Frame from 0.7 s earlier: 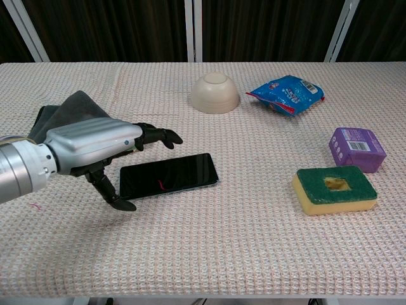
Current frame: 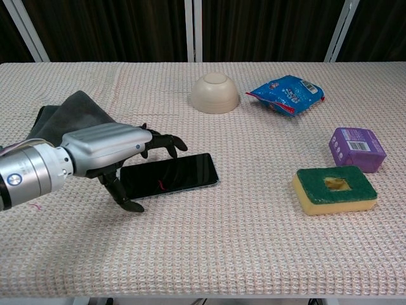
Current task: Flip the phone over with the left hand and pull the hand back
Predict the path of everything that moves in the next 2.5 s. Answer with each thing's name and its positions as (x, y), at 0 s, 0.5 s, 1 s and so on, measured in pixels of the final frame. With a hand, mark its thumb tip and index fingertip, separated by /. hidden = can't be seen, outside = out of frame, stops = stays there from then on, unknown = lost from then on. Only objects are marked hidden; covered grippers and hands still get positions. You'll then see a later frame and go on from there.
teal smartphone: (169, 176) (169, 172) (169, 161) (168, 156) (172, 167) (172, 167)
robot hand: (143, 210)/(187, 149) (146, 200)/(183, 153) (154, 170)/(178, 157) (154, 147)/(174, 136) (125, 153)/(176, 104) outside

